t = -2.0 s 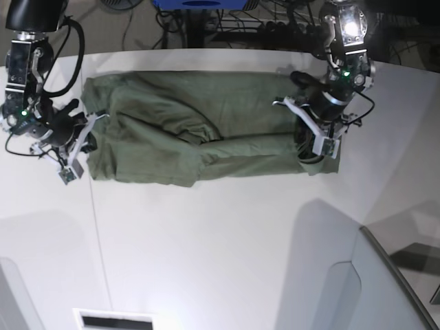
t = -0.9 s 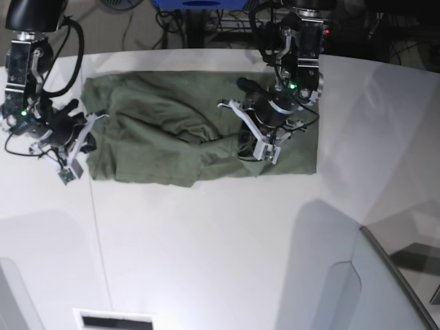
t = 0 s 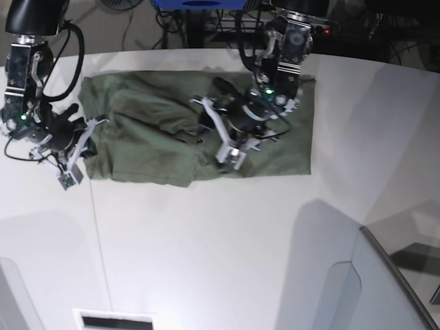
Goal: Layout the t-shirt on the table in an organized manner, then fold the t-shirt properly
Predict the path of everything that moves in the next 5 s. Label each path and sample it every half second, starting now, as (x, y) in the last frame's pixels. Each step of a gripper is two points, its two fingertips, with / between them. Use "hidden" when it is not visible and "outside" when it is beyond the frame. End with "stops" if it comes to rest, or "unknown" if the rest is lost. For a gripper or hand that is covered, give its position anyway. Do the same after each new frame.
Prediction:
robot's left gripper: (224, 145)/(201, 134) (275, 156)/(251, 147) (402, 112)/(401, 112) (396, 99)/(396, 99) (396, 99)/(396, 99) (396, 99)/(396, 100) (396, 99)/(396, 99) (391, 91)/(391, 91) (397, 97)/(397, 97) (403, 108)/(403, 109) (391, 116)/(391, 116)
robot's right gripper: (100, 155)/(99, 156) (112, 156)/(111, 157) (228, 149)/(208, 165) (241, 161)/(220, 173) (234, 163)/(212, 174) (230, 165)/(209, 176) (227, 164)/(224, 165) (220, 168)/(212, 170) (210, 125)/(187, 135) (213, 109)/(192, 117) (223, 107)/(201, 118)

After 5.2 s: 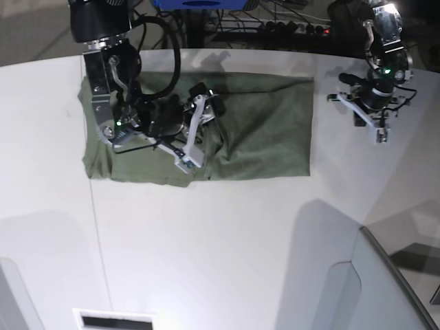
robot's left gripper: (359, 124)/(358, 124) (332, 123)/(332, 123) (321, 128)/(320, 128) (379, 107)/(379, 107) (398, 103)/(398, 103) (396, 108)/(396, 109) (397, 105)/(397, 105) (397, 106)/(396, 107) (397, 106)/(396, 106) (395, 107)/(395, 107) (393, 102)/(393, 102)
robot's right gripper: (227, 112)/(205, 124) (224, 101)/(203, 112) (231, 97)/(211, 111) (228, 102)/(226, 104) (214, 103)/(213, 104) (204, 94)/(196, 98) (106, 149)/(70, 154) (79, 143)/(53, 137) (109, 139)/(83, 135) (123, 154)/(88, 172) (152, 175)/(152, 175)

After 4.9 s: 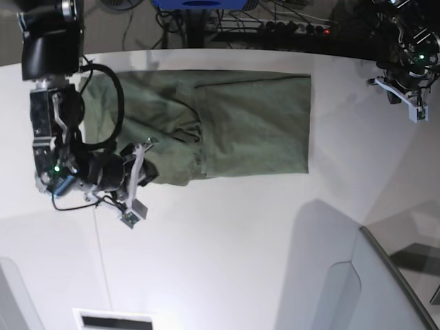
green t-shirt: (195, 125) (195, 125) (195, 125) (195, 125) (195, 125) (195, 125) (193, 123) (187, 118) (181, 114) stops
robot's right gripper: (161, 175)/(156, 179) (177, 183)/(157, 192) (176, 188)/(157, 194) (175, 181)/(157, 186) (166, 185)/(165, 185) (163, 168)/(162, 169) (150, 136)/(150, 136) (144, 131)/(143, 132) (153, 103)/(153, 103) (163, 84)/(147, 92) (124, 137)/(122, 138)

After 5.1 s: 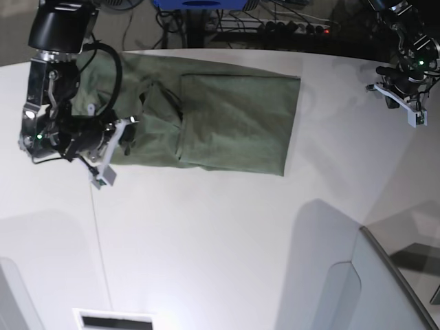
green t-shirt: (181, 114) (181, 114) (181, 114) (181, 114) (181, 114) (179, 114) (177, 115) (174, 116) (168, 120) (164, 124) (164, 128)
robot's left gripper: (392, 106)/(391, 106) (391, 106)/(391, 106) (393, 105)/(392, 105) (387, 102)/(387, 102) (340, 120)/(340, 120) (304, 130)/(304, 130) (287, 132)/(286, 132) (278, 132)/(278, 132) (255, 131)/(255, 130) (214, 124)/(213, 123) (212, 125)/(211, 125)
robot's right gripper: (134, 137)/(132, 138) (154, 126)/(153, 126) (96, 156)/(84, 158) (74, 111)/(43, 109) (85, 114)/(54, 110) (107, 113)/(77, 113) (115, 116)/(86, 115) (113, 118)/(101, 119) (106, 139)/(103, 140) (143, 139)/(139, 140) (158, 154)/(154, 156)

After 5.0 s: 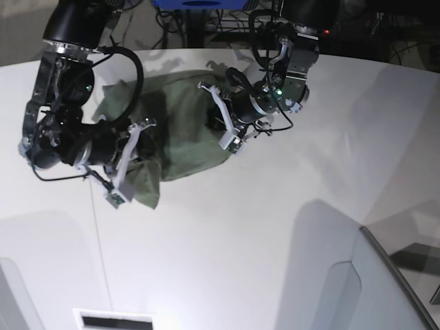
green t-shirt: (164, 128) (179, 129) (186, 131) (186, 131) (186, 130) (188, 127) (188, 126) stops
robot's left gripper: (212, 125)/(211, 125) (226, 134)/(225, 134) (266, 152)/(265, 152) (354, 109)/(353, 109) (361, 107)/(361, 107) (364, 111)/(363, 110) (363, 112)/(362, 112) (362, 115)/(362, 115) stops
robot's right gripper: (158, 154)/(154, 156) (187, 146)/(184, 148) (197, 152)/(194, 153) (195, 155)/(192, 155) (204, 148)/(200, 149) (236, 130)/(216, 137) (180, 171)/(157, 174) (173, 168)/(172, 168) (225, 152)/(224, 152) (210, 160)/(208, 161) (183, 126)/(182, 127)

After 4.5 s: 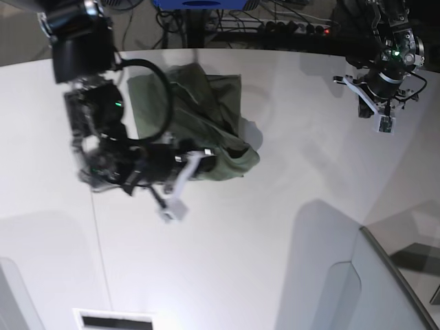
green t-shirt: (192, 126) (192, 126) (194, 125) (196, 124) (197, 124) (199, 125) stops
robot's left gripper: (363, 115)/(363, 115) (363, 116)/(363, 116) (366, 117)/(366, 117) (381, 120)/(380, 120) (417, 117)/(417, 117) (408, 115)/(407, 115) (398, 107)/(398, 107) (361, 114)/(361, 114) (314, 181)/(286, 171) (292, 169)/(266, 165) (264, 176)/(239, 173)
robot's right gripper: (219, 163)/(217, 163) (181, 129)/(180, 129) (230, 101)/(229, 101) (203, 122)/(202, 123) (228, 98)/(226, 98) (241, 122)/(240, 123) (268, 164)/(267, 165) (253, 195)/(230, 209) (133, 169)/(111, 175) (135, 164)/(113, 170) (137, 164)/(115, 170)

